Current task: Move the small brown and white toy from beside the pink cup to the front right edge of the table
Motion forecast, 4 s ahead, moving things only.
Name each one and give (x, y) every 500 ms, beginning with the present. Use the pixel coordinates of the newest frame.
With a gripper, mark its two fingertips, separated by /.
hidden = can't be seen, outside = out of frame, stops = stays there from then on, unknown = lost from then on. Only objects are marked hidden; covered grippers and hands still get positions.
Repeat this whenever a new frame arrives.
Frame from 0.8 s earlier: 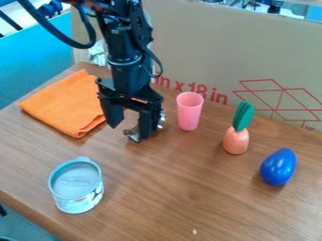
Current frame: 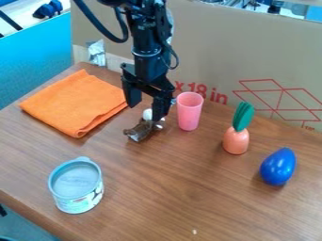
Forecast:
small brown and white plush toy: (144, 127) (144, 127) (140, 112) (160, 131) (192, 186) hidden hidden (237, 236) (250, 239)
black robot gripper: (132, 106)/(157, 120) (131, 123)/(156, 138) (129, 115)/(146, 125) (151, 137)/(162, 143) (184, 193)/(194, 200) outside outside (203, 179)/(230, 209) (167, 146)/(194, 166)

